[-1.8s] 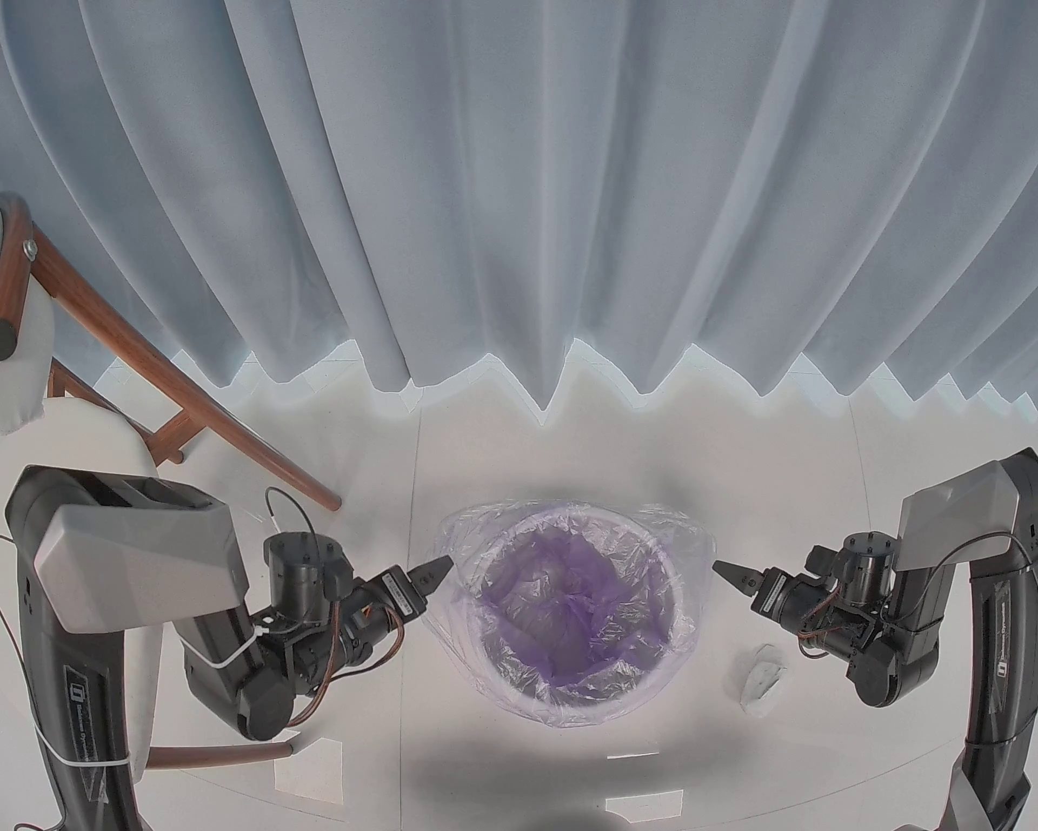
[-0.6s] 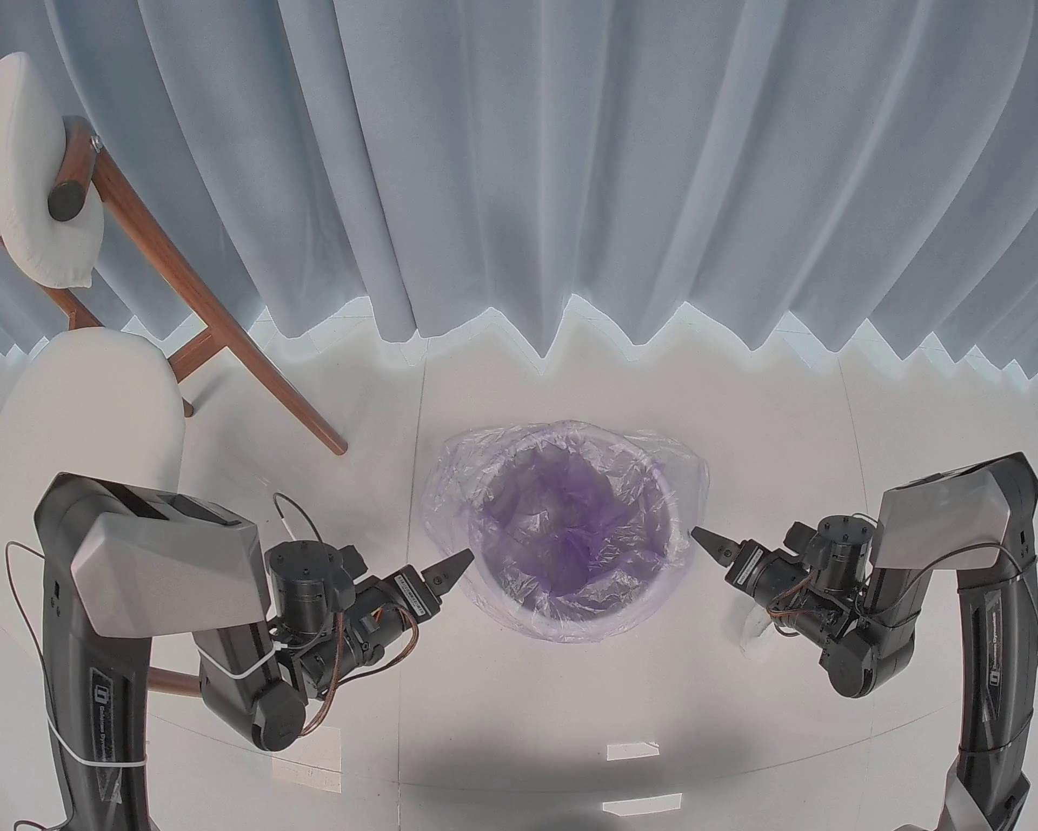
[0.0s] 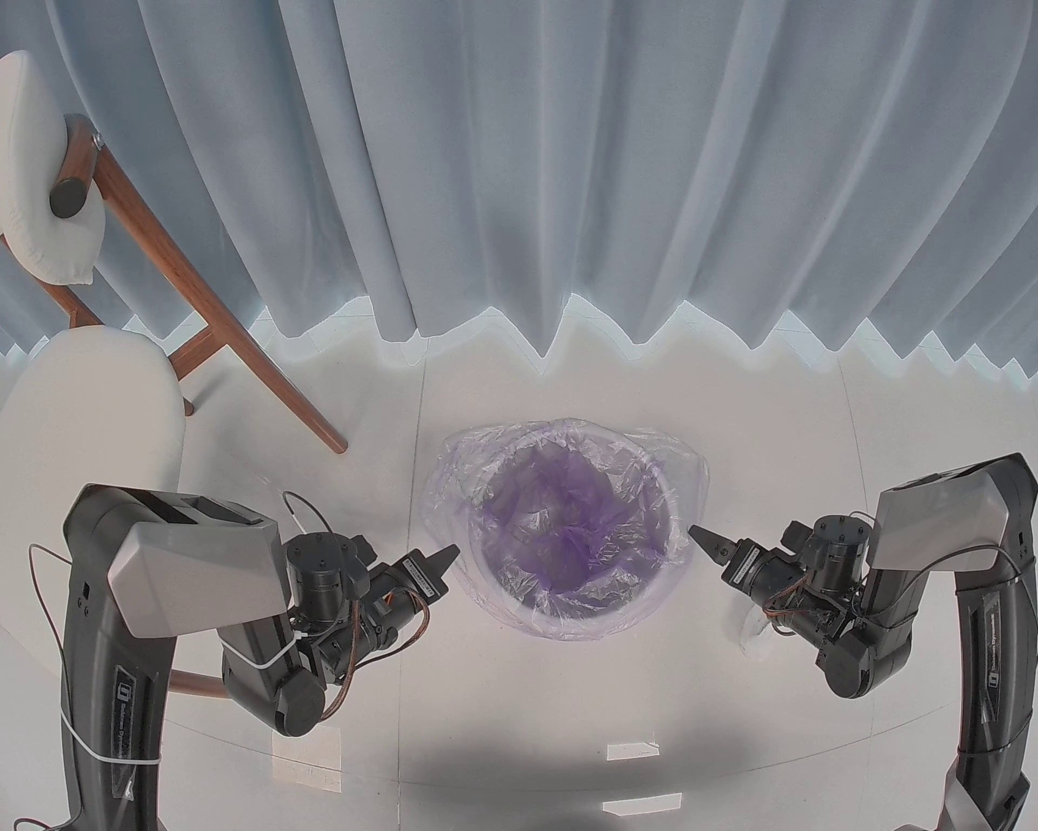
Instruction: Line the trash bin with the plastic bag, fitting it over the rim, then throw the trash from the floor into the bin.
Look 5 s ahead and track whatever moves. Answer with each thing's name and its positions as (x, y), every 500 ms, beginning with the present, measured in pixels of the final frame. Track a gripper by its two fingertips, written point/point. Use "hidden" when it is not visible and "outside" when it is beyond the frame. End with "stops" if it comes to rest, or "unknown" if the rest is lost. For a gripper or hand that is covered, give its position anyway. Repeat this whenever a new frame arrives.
purple plastic bag: (566, 524) (566, 524) (566, 528) (566, 528) (566, 526) (565, 526) (564, 526) (564, 526) (564, 526) (558, 526) (545, 528)
robot's left gripper: (440, 560)/(454, 550) (451, 553)/(453, 551) (453, 560)/(456, 559) (447, 577)/(450, 576) (439, 589)/(442, 589) (434, 592)/(437, 591) (404, 601)/(461, 583) (393, 587)/(455, 570) (387, 532)/(449, 517) (346, 496)/(407, 469) (301, 508)/(356, 481)
robot's right gripper: (695, 534)/(736, 559) (689, 527)/(731, 550) (690, 542)/(693, 543) (690, 549)/(692, 550) (696, 553)/(698, 555) (698, 552)/(701, 553) (683, 544)/(723, 562) (710, 544)/(755, 567) (686, 558)/(733, 584) (627, 559)/(683, 586) (628, 556)/(641, 561)

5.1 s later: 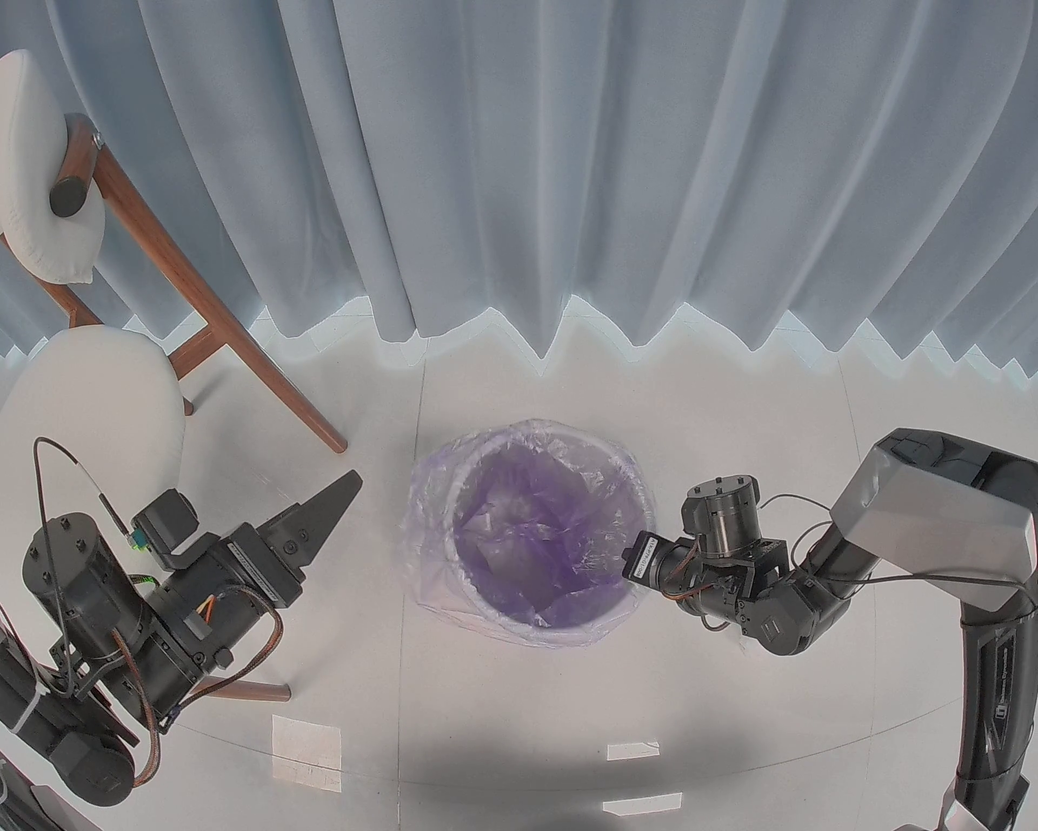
white round trash bin: (548, 532) (555, 553) (592, 589) (584, 584) (576, 578) stops
purple plastic bag: (534, 534) (545, 555) (584, 591) (576, 590) (569, 588) stops
robot's left gripper: (299, 508)/(353, 481) (298, 506)/(352, 480) (301, 512)/(356, 487) (303, 517)/(358, 493) (307, 524)/(364, 501) (318, 579)/(377, 565) (353, 620)/(415, 631) (400, 595)/(461, 605) (408, 578)/(463, 584) (426, 576)/(429, 576) (420, 586)/(423, 586)
robot's right gripper: (630, 556)/(637, 558) (636, 526)/(644, 524) (637, 519)/(643, 512) (634, 522)/(642, 509) (616, 519)/(652, 461) (655, 450)/(705, 411) (722, 411)/(778, 390) (737, 400)/(793, 384) (742, 411)/(799, 392) (745, 425)/(802, 406) (749, 441)/(805, 419)

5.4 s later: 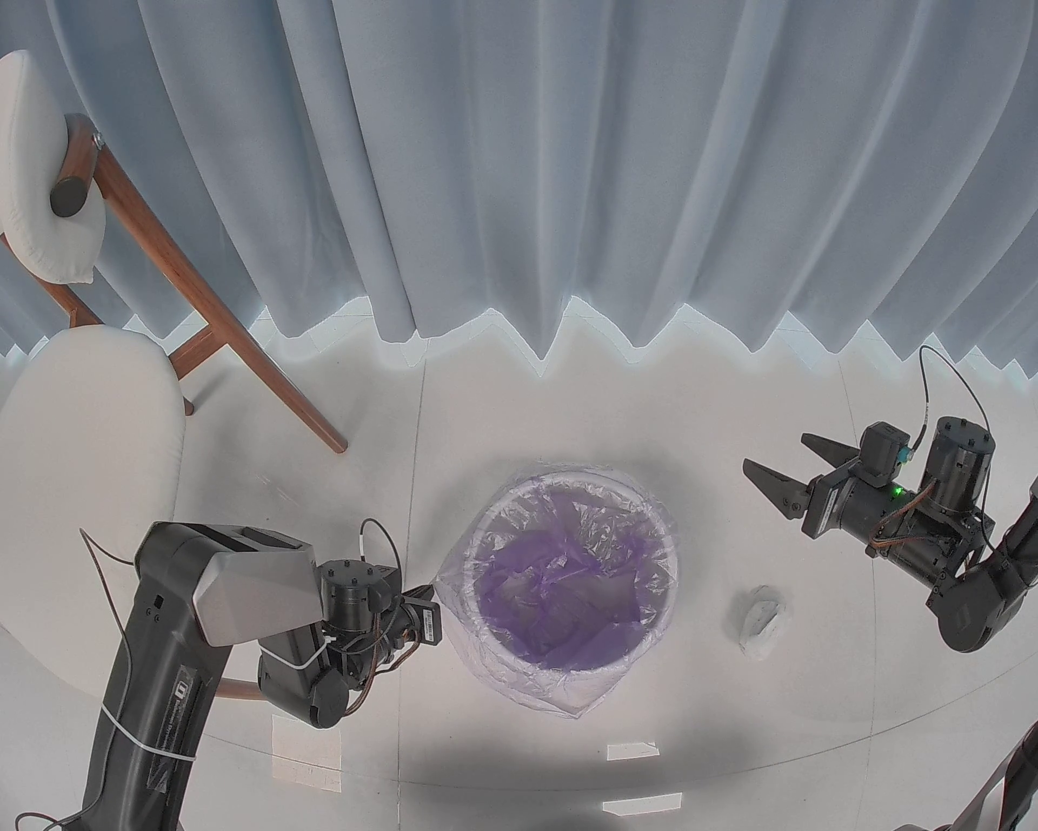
white round trash bin: (571, 575) (571, 575) (571, 575) (564, 563) (557, 551) (547, 530) (538, 499) (537, 493) (537, 493) (528, 487) (525, 485)
purple plastic bag: (561, 588) (561, 588) (560, 588) (553, 578) (546, 568) (536, 548) (528, 518) (527, 514) (527, 514) (518, 508) (517, 502)
crumpled white tissue: (759, 623) (759, 623) (759, 623) (755, 615) (751, 607) (745, 592) (739, 571) (738, 568) (738, 568) hidden hidden
robot's left gripper: (427, 589)/(430, 590) (428, 585)/(431, 586) (379, 624)/(447, 630) (316, 592)/(388, 590) (245, 608)/(295, 586) (226, 627)/(281, 617) (238, 640)/(297, 635) (266, 657)/(326, 658) (249, 647)/(307, 640) (240, 644)/(296, 633) (239, 644)/(297, 634)
robot's right gripper: (749, 468)/(805, 444) (751, 480)/(807, 454) (759, 493)/(815, 467) (768, 531)/(824, 504) (801, 579)/(856, 556) (805, 583)/(860, 560) (744, 607)/(799, 582) (667, 600)/(722, 576) (630, 569)/(684, 550) (604, 547)/(657, 532) (625, 536)/(628, 536)

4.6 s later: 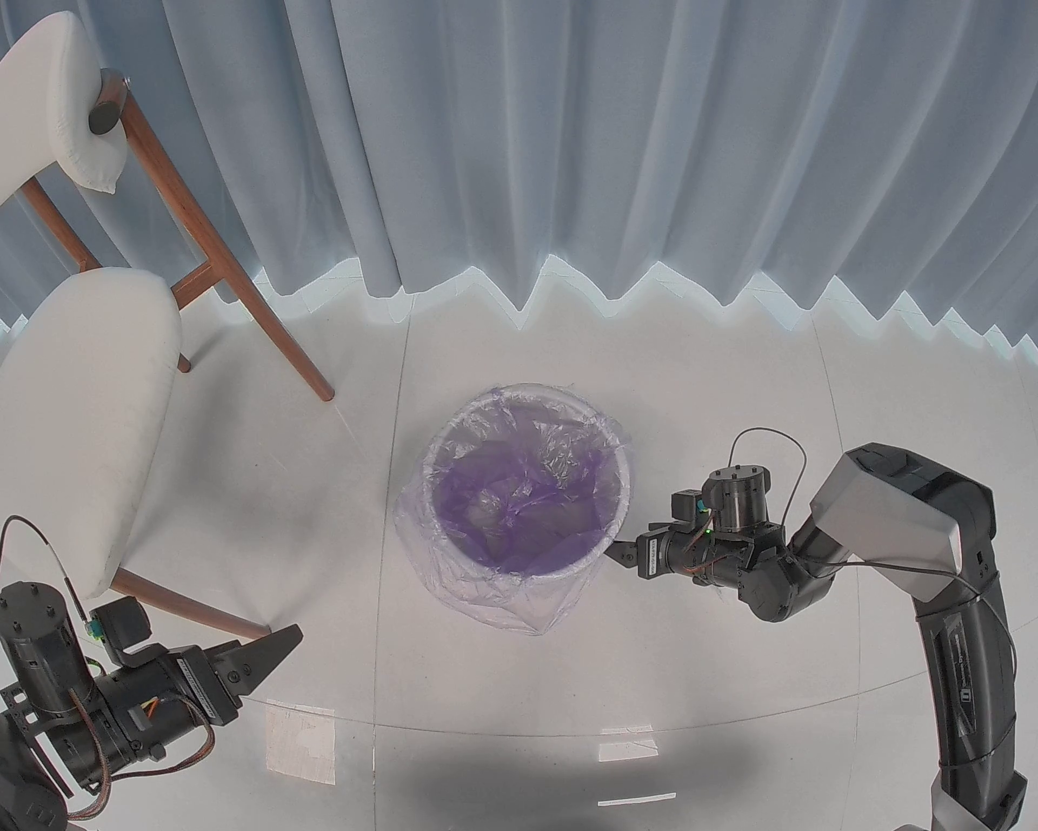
crumpled white tissue: hidden hidden (738, 568) (738, 568) (738, 568) (738, 568) (738, 568) (738, 568) (738, 568) (737, 568) (758, 556)
robot's left gripper: (240, 644)/(297, 634) (240, 644)/(297, 634) (238, 644)/(296, 634) (236, 643)/(293, 632) (219, 634)/(277, 622) (209, 626)/(263, 622) (206, 628)/(260, 631) (204, 628)/(258, 630) (204, 638)/(259, 638) (201, 645)/(257, 642) (195, 642)/(251, 638)
robot's right gripper: (603, 545)/(653, 531) (626, 539)/(629, 538) (632, 546)/(635, 545) (622, 547)/(644, 543) (637, 570)/(694, 558) (779, 581)/(836, 573) (791, 554)/(846, 552) (756, 524)/(808, 525) (726, 540)/(776, 549) (714, 552)/(765, 560) (746, 557)/(751, 558)

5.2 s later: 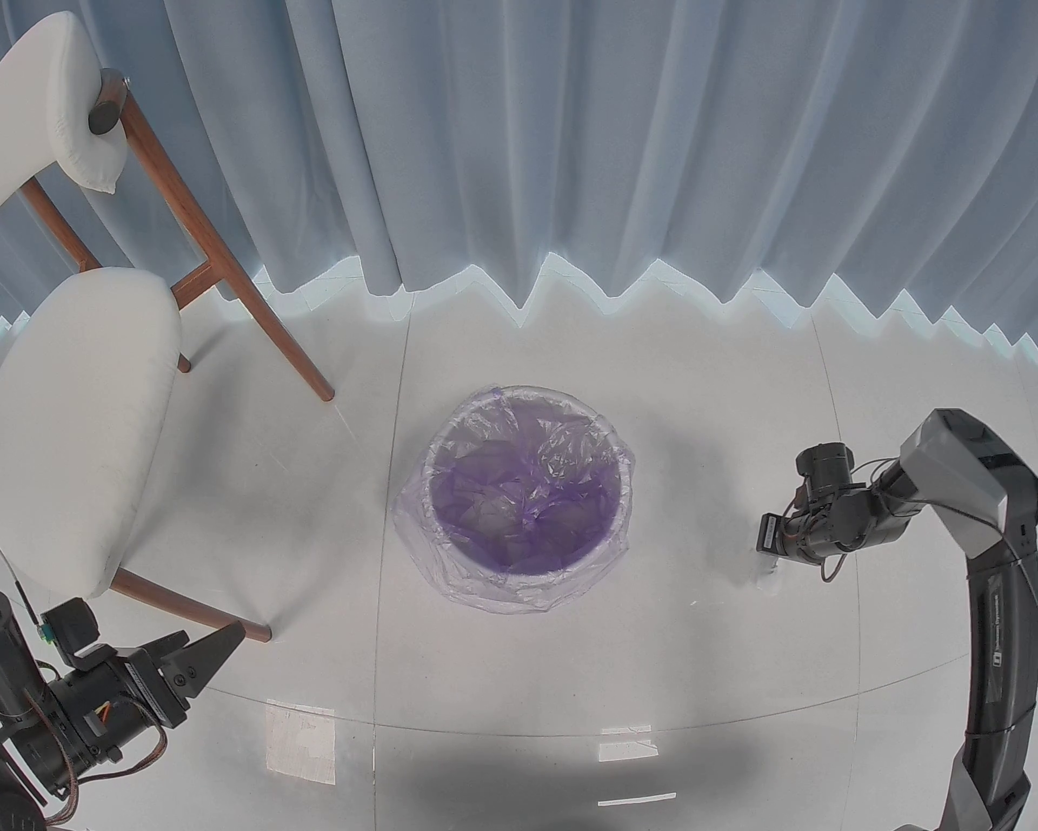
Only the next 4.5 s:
crumpled white tissue: (770, 549) (814, 510) (772, 485) (654, 473) (571, 469) (543, 481) (534, 516) stops
robot's left gripper: (185, 634)/(239, 629) (157, 616)/(206, 610) (115, 598)/(159, 584) (84, 601)/(124, 582) (77, 607)/(117, 586) (74, 607)/(115, 586) (72, 607)/(117, 590) (66, 641)/(117, 652) (44, 668)/(104, 694) (54, 697)/(128, 737)
robot's right gripper: (765, 549)/(771, 550) (817, 525)/(823, 526) (783, 479)/(790, 478) (648, 464)/(655, 460) (561, 468)/(568, 463) (544, 474)/(552, 469) (526, 434)/(594, 398) (755, 385)/(819, 363) (951, 502)/(998, 473) (969, 687)/(1023, 652)

